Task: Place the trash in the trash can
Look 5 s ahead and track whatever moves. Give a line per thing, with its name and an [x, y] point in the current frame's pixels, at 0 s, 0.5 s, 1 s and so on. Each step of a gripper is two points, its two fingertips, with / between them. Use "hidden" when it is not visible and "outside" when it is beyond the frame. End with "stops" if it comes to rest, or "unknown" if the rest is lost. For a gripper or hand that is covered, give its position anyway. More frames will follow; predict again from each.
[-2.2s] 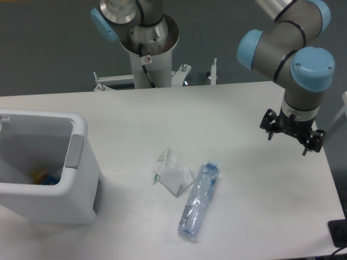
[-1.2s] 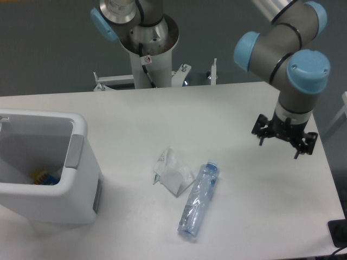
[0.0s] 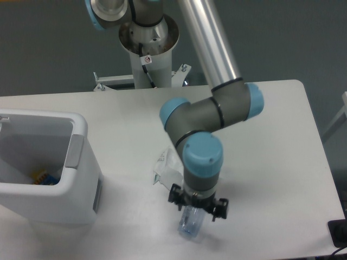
clear plastic bottle: [198, 200] [198, 200] [198, 200] [197, 198] [196, 199] [194, 203] [177, 200] [105, 172] [46, 150] [36, 154] [35, 160]
gripper: [214, 216]/[183, 206] [203, 230]/[173, 219] [200, 229]/[172, 219] [191, 227]/[176, 222] [200, 226]/[184, 221] [206, 228]/[189, 222] [191, 223]/[173, 213] [130, 192]/[109, 176] [10, 161]/outside outside outside

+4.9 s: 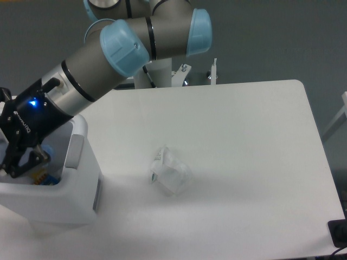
clear plastic bottle: [27, 157] [55, 167] stops
crumpled white wrapper: [171, 172] [171, 172] [171, 172] [171, 172] [171, 172] [171, 172] [170, 170] [169, 162] [169, 160] [169, 160] [174, 168]
gripper: outside [0, 183]/outside [105, 203]/[70, 167] [185, 199]/[152, 183] [201, 188]/[169, 180] [202, 185]/[172, 180] [190, 183]/[171, 179] [179, 174]/[169, 171] [178, 171]/[167, 168] [164, 160]/[162, 160] [164, 163]/[164, 163]

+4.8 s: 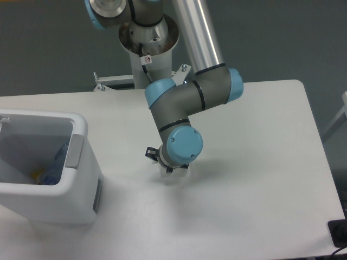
crumpled white wrapper: [172, 162] [176, 174] [182, 190] [165, 191] [142, 191] [98, 186] [53, 181] [19, 177] stops
gripper: [162, 161]/[162, 161] [167, 167]/[167, 167] [174, 184]/[174, 184] [164, 192]/[164, 192] [129, 181]/[129, 181] [42, 152]/[42, 152] [26, 151]/[10, 136] [45, 160]/[12, 127] [117, 175]/[82, 149] [187, 189]/[151, 168] [266, 177]/[231, 166]

